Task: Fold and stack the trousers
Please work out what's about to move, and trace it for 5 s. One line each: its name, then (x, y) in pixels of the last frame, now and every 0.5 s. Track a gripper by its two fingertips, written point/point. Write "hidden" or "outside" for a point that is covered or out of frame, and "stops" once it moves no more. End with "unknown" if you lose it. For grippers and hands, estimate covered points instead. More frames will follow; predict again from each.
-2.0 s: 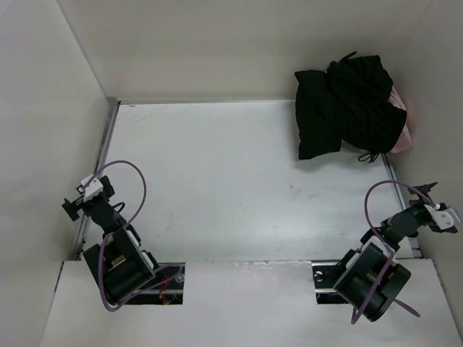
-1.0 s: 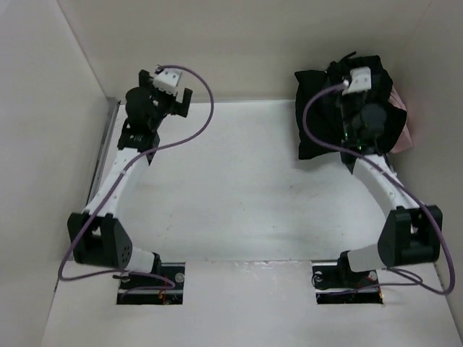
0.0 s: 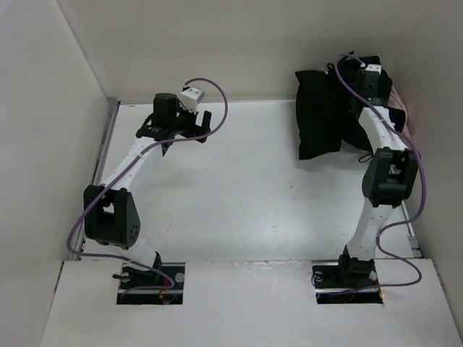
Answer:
black trousers: (347, 107) (349, 105) (332, 98) (245, 110) (214, 175) (214, 175) (214, 175) (239, 175) (273, 171) (264, 154) (238, 139)
robot's left gripper: (188, 121)/(211, 131) (182, 124)/(206, 136) (171, 126)/(197, 137) (144, 123)/(172, 129) (141, 128)/(169, 135) (132, 160)/(161, 165) (132, 165)/(161, 170) (175, 165)/(197, 182) (213, 188)/(223, 212) (190, 182)/(192, 183) (116, 100)/(118, 102)
robot's right gripper: (360, 107)/(360, 107) (393, 57)/(393, 57) (340, 12)/(340, 12) outside (253, 122)/(278, 118) (210, 196)/(231, 193) (216, 205)/(219, 205) (287, 125)/(287, 125) (346, 143)/(346, 143) (336, 133)/(336, 133) (336, 92)/(336, 92)

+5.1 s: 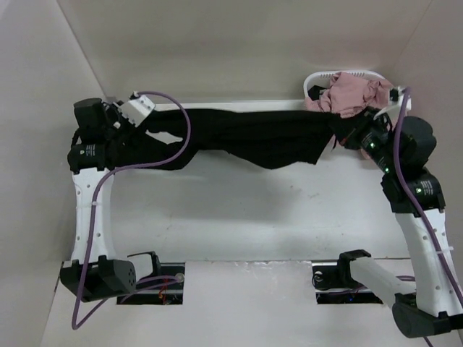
black trousers: (230, 136) (226, 168) (229, 171) (229, 170) (235, 158) (215, 168) (239, 158) (248, 151) (252, 146) (236, 152) (231, 155)
robot's left gripper: (120, 120)/(125, 124) (105, 146)/(125, 158) (125, 179)/(142, 183) (141, 197)/(154, 200) (101, 157)/(102, 158) (82, 175)/(83, 176) (49, 127)/(51, 128) outside (51, 62)/(54, 63) (129, 106)/(146, 116) (201, 182)/(207, 201)
robot's right gripper: (331, 118)/(331, 118) (331, 153)/(331, 153) (328, 169)/(328, 169) (331, 162)/(331, 162) (339, 134)/(340, 134) (342, 172)/(342, 173) (364, 136)/(365, 136) (389, 91)/(389, 91) (352, 96)/(353, 96) (297, 108)/(320, 115) (304, 170)/(324, 182)

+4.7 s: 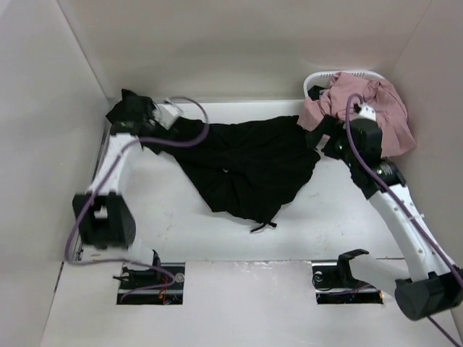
black trousers: (231, 155) (231, 155) (229, 155) (205, 164) (198, 171) (208, 172) (210, 171) (206, 154) (213, 160) (218, 169) (216, 171)
robot's left gripper: (147, 132)/(163, 146) (207, 188)/(214, 206) (202, 185)/(203, 186) (133, 125)/(135, 127) (173, 126)/(185, 141) (128, 184)/(142, 200) (137, 187)/(140, 190) (97, 141)/(98, 142) (98, 175)/(106, 187) (88, 188)/(103, 202) (119, 171)/(129, 183)
robot's right gripper: (307, 134)/(330, 143) (301, 167)/(319, 179) (303, 170)/(303, 170) (283, 195)/(283, 195) (309, 174)/(309, 174) (320, 183)/(336, 201) (307, 200)/(314, 218) (307, 154)/(307, 154) (327, 153)/(327, 153) (339, 163)/(339, 163) (343, 166)/(343, 166)

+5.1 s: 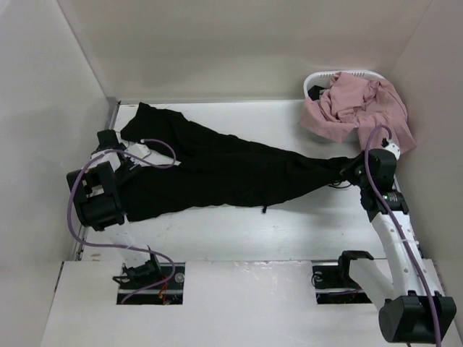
black trousers: (216, 171) (218, 172) (218, 172) (218, 172) (218, 172) (218, 172) (219, 172) (222, 175) (227, 191) (231, 198) (231, 200)
robot's left gripper: (111, 166)/(121, 179) (113, 177)/(123, 194) (132, 199)/(136, 217) (99, 203)/(107, 220) (126, 196)/(129, 216) (144, 190)/(150, 210) (157, 196)/(169, 211) (151, 202)/(152, 203) (134, 229)/(135, 232) (120, 182)/(133, 198) (130, 135)/(146, 140)
robot's right gripper: (343, 164)/(343, 164) (335, 181)/(335, 181) (335, 177)/(335, 177) (331, 178)/(331, 178) (330, 174)/(330, 175) (331, 173)/(331, 174) (331, 176)/(331, 177) (332, 179)/(332, 179) (342, 209)/(343, 212) (349, 186)/(363, 209) (330, 176)/(350, 191)

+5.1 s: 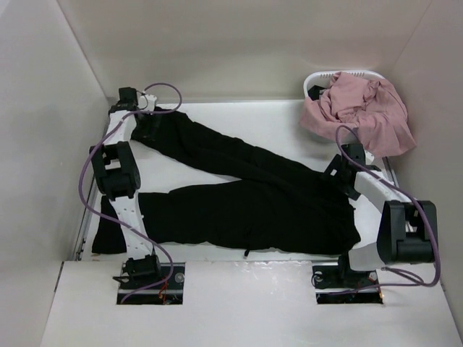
black trousers: (231, 200) (230, 200) (228, 200) (228, 200) (228, 200) (228, 200) (227, 196) (227, 194) (226, 194) (226, 193) (235, 176)
robot's left gripper: (138, 134)/(155, 139) (123, 140)/(136, 147) (107, 130)/(125, 139) (116, 133)/(133, 137) (131, 146)/(132, 146) (127, 140)/(129, 140) (121, 130)/(123, 130) (123, 137)/(139, 135) (120, 136)/(135, 131) (132, 131)/(134, 130) (110, 101)/(111, 101)
robot's right gripper: (327, 181)/(347, 194) (334, 179)/(346, 187) (334, 164)/(353, 174) (328, 160)/(348, 170) (333, 162)/(354, 174) (329, 173)/(343, 183) (342, 162)/(342, 162) (334, 160)/(334, 160) (328, 160)/(328, 160) (333, 160)/(333, 160) (351, 135)/(351, 135)

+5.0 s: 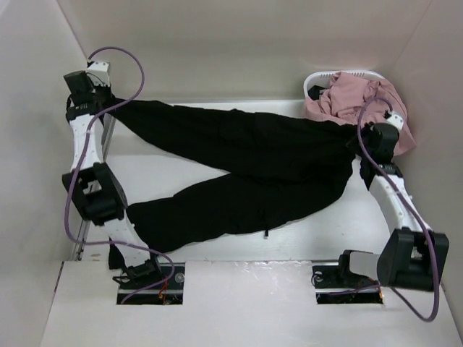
black trousers: (235, 175) (218, 203) (219, 205) (219, 205) (221, 200) (214, 194) (216, 202) (216, 202) (222, 203) (238, 200) (253, 197)
robot's left gripper: (109, 101)/(111, 101) (95, 173)/(96, 173) (107, 188)/(109, 188) (108, 191)/(110, 191) (101, 169)/(102, 169) (87, 171)/(89, 171) (101, 226)/(103, 227) (102, 237)/(112, 245) (125, 190)/(133, 208) (204, 197)/(205, 212) (197, 196)/(201, 210)
robot's right gripper: (351, 135)/(351, 135) (354, 169)/(355, 170) (356, 167)/(364, 189) (348, 170)/(350, 188) (341, 151)/(341, 151) (340, 164)/(340, 164) (339, 165)/(343, 180) (325, 164)/(329, 175) (338, 175)/(338, 176) (365, 174)/(374, 197) (300, 188)/(321, 200)

